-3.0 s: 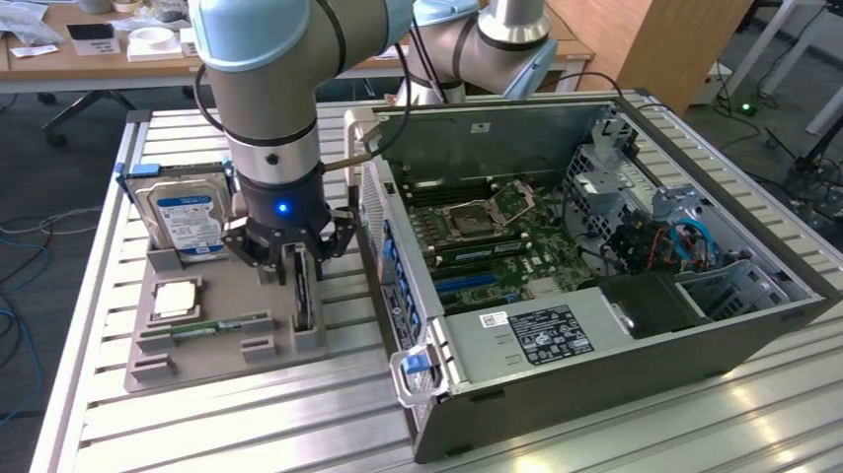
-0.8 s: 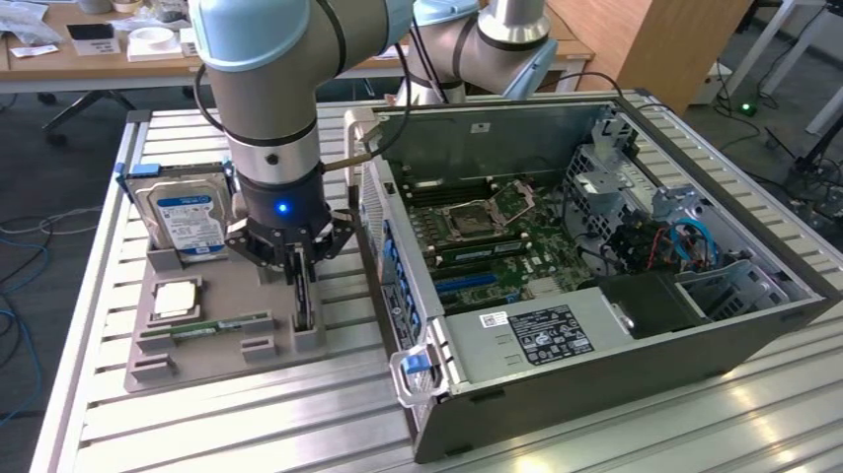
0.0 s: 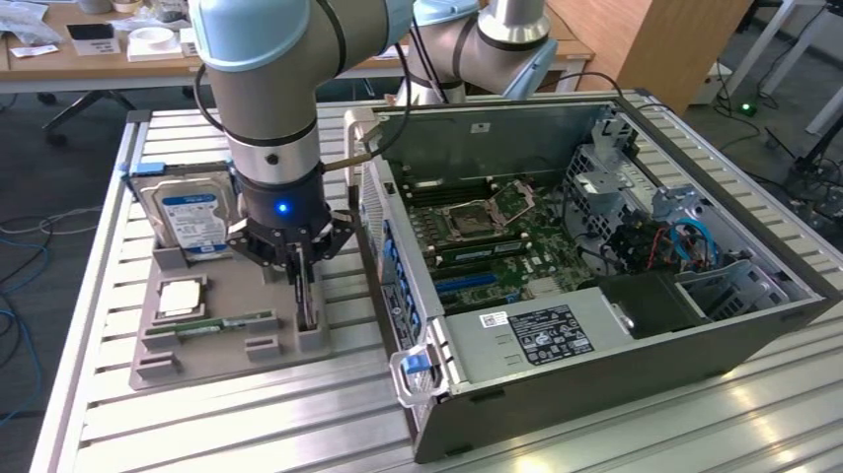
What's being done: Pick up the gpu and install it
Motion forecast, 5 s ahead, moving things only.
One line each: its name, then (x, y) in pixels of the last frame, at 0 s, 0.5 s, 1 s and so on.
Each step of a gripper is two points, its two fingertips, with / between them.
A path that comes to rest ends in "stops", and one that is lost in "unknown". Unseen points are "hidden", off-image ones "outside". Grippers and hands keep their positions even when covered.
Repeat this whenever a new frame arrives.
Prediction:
graphics card: (303, 279) (303, 279) (303, 279) (303, 279) (303, 279) (303, 277) (302, 273) (300, 265) (299, 255) (297, 244) (295, 231)
gripper: (308, 278)/(294, 280) (308, 278)/(294, 280) (308, 278)/(294, 280) (308, 278)/(294, 280) (308, 278)/(294, 280) (308, 278)/(294, 279) (307, 272)/(293, 274) (306, 262)/(291, 264) (304, 251)/(289, 252) (303, 239)/(287, 240) (301, 225)/(285, 226)

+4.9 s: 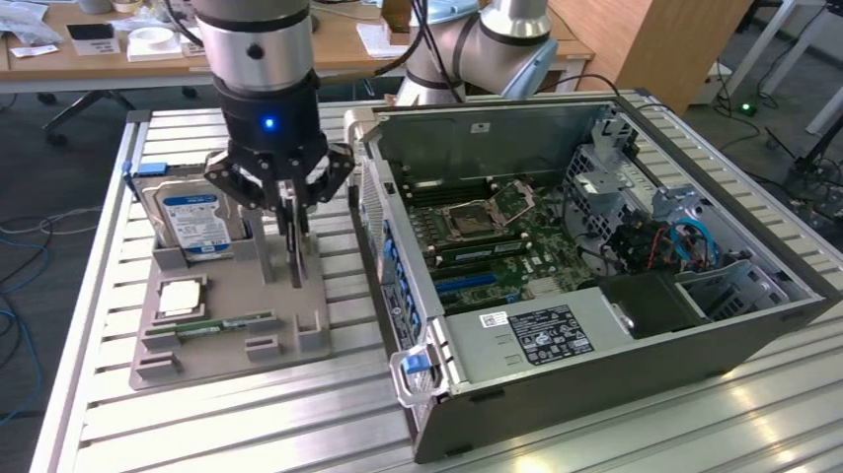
graphics card: (295, 234) (293, 222) (291, 202) (286, 173) (284, 160) (283, 158) (289, 157) (296, 156) (302, 155) (310, 154) (319, 153)
gripper: (301, 227)/(285, 229) (300, 215)/(283, 216) (298, 201)/(281, 203) (295, 180)/(278, 181) (292, 153)/(273, 154) (292, 153)/(273, 154) (293, 152)/(274, 154) (299, 152)/(280, 153) (308, 151)/(289, 152) (316, 150)/(298, 151) (325, 150)/(307, 151)

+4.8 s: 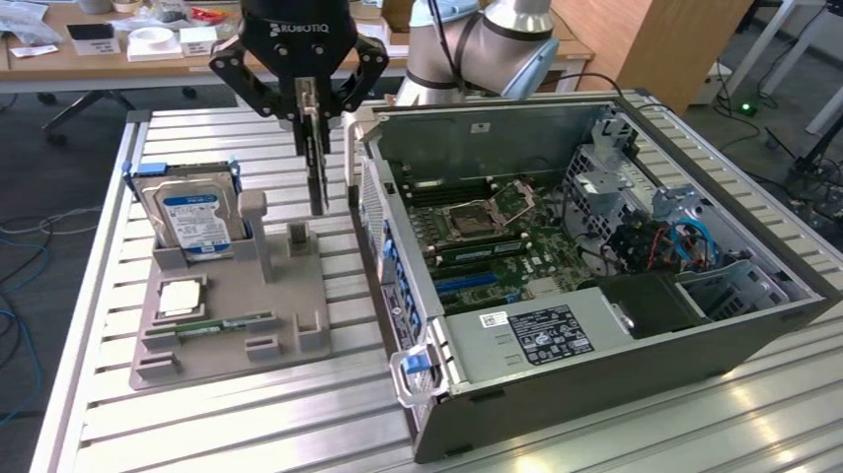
graphics card: (315, 154) (325, 153) (335, 152) (345, 151) (358, 150) (371, 149) (383, 148) (397, 148) (411, 147) (425, 146) (438, 146)
gripper: (321, 150)/(303, 151) (331, 149)/(313, 150) (341, 148)/(323, 149) (351, 147)/(333, 148) (361, 146)/(343, 147) (373, 145)/(356, 146) (388, 144)/(370, 145) (402, 142)/(385, 143) (416, 141)/(399, 142) (428, 140)/(412, 141) (439, 139)/(422, 140)

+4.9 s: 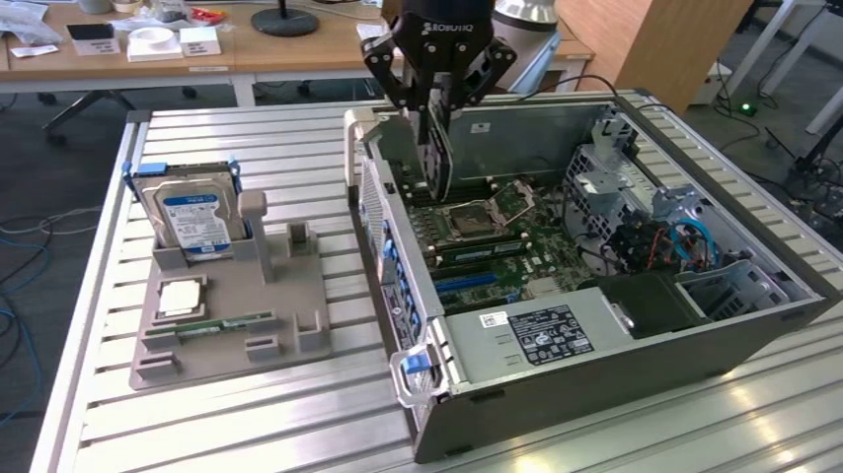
graphics card: (436, 146) (447, 145) (460, 144) (474, 143) (485, 142) (493, 142) (493, 141) (497, 140) (505, 140) (514, 138) (522, 138)
gripper: (436, 139)/(420, 140) (447, 138)/(431, 139) (460, 137)/(444, 138) (474, 136)/(458, 137) (487, 135)/(472, 135) (493, 134)/(478, 135) (493, 134)/(478, 135) (497, 134)/(482, 135) (506, 133)/(491, 134) (515, 132)/(500, 133) (522, 132)/(508, 132)

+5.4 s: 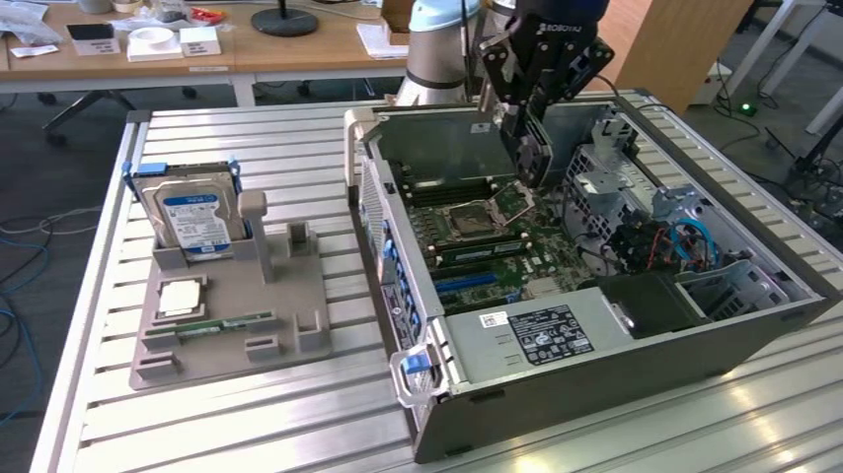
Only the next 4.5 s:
graphics card: (527, 138) (534, 137) (540, 136) (542, 136) (544, 135) (551, 135) (560, 135) (570, 134) (580, 133) (587, 131)
gripper: (527, 131)/(513, 132) (535, 131)/(521, 131) (542, 130)/(528, 131) (542, 130)/(528, 131) (546, 130)/(532, 130) (553, 129)/(539, 130) (562, 128)/(548, 129) (573, 128)/(560, 128) (584, 127)/(571, 127) (592, 126)/(579, 127)

